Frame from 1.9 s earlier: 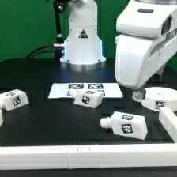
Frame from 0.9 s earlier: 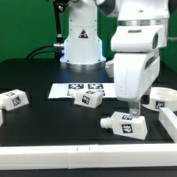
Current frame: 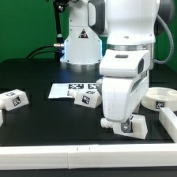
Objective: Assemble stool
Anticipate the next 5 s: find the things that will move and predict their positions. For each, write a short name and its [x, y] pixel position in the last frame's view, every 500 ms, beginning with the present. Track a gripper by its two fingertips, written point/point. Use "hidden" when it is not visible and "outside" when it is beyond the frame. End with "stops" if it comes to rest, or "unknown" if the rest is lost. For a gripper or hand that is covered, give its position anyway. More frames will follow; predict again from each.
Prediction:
white stool leg: [126, 125] [103, 118] [85, 116] [71, 116] [62, 116] stops
gripper: [127, 132]/[133, 122] [100, 122]/[107, 117] [83, 120]/[92, 114] [55, 119]/[65, 113] [54, 122]/[68, 114] [65, 101]/[87, 91] [79, 95]/[100, 86] [117, 92]/[138, 84] [128, 96]/[151, 89] [135, 99]/[157, 93] [135, 103]/[156, 96]

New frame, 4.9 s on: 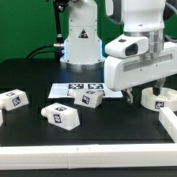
round white stool seat: [161, 99] [161, 100] [161, 100] [161, 100] [139, 94] [134, 93] [127, 103] [125, 116] [133, 122] [141, 127] [149, 133]
gripper: [135, 103]/[155, 96] [134, 99]/[155, 92] [133, 105]/[153, 98] [136, 105]/[150, 100] [123, 98]/[124, 98] [117, 98]/[118, 98] [108, 105]/[109, 105] [104, 123]/[105, 123] [110, 128]/[111, 128] [113, 133]/[114, 132] [124, 140]/[126, 139]

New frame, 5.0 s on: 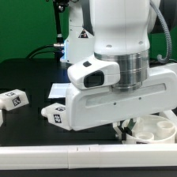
white stool leg: hidden hidden [87, 98] [87, 98] [87, 98] [87, 98] [87, 98] [87, 97] [87, 97] [93, 96] [107, 95]
gripper: [124, 140]/[126, 139] [121, 141]/[128, 139] [101, 117]/[135, 110] [100, 111]/[133, 103] [104, 100]/[133, 93] [94, 95]/[115, 87] [92, 98]/[110, 90] [94, 97]/[107, 90] [82, 103]/[94, 95] [86, 101]/[93, 97] [102, 97]/[114, 95]

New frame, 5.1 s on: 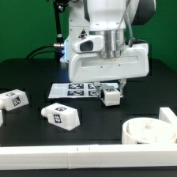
white stool leg: [110, 95] [107, 97] [107, 97] [107, 97] [107, 97] [107, 97] [109, 97] [115, 89] [126, 77] [136, 70] [147, 71]
gripper: [103, 98]/[116, 97] [96, 100]/[118, 98] [99, 94]/[125, 90] [91, 94]/[118, 92] [94, 94]/[121, 93] [97, 97]/[123, 97] [98, 98]/[122, 100] [108, 89]/[121, 89] [111, 86]/[126, 85] [123, 76]/[139, 75] [138, 73]/[155, 71]

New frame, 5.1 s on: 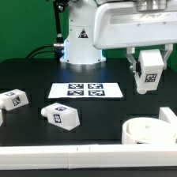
round white stool seat: [150, 135] [150, 135] [150, 135] [149, 135] [147, 135] [146, 135] [146, 135] [145, 135] [146, 135] [146, 134] [147, 134]
white stool leg: [149, 71] [149, 81] [149, 91] [150, 100] [152, 109] [151, 114] [149, 115] [149, 116] [150, 115] [156, 114] [160, 115]
gripper: [139, 72]/[157, 70] [144, 77]/[162, 75] [141, 87]/[159, 85] [139, 95]/[158, 93] [139, 108]/[158, 107] [141, 114]/[160, 112] [138, 116]/[156, 114] [128, 116]/[162, 113] [138, 115]/[175, 109] [147, 112]/[167, 110] [153, 112]/[171, 115]

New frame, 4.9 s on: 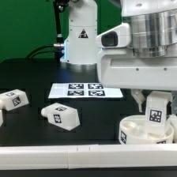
round white stool seat: [147, 133] [150, 134] stops
white stool leg: [158, 115] [165, 116] [169, 117] [169, 117] [169, 117] [169, 117] [169, 117] [170, 118] [170, 120] [169, 121] [164, 120]
gripper: [149, 112]/[168, 114] [160, 111]/[175, 116] [162, 111]/outside [163, 98]/outside [162, 101]/outside [162, 108]/outside [172, 115]/outside [173, 117]/[175, 108] [165, 117]/[174, 111] [159, 117]/[175, 113] [156, 114]/[175, 115]

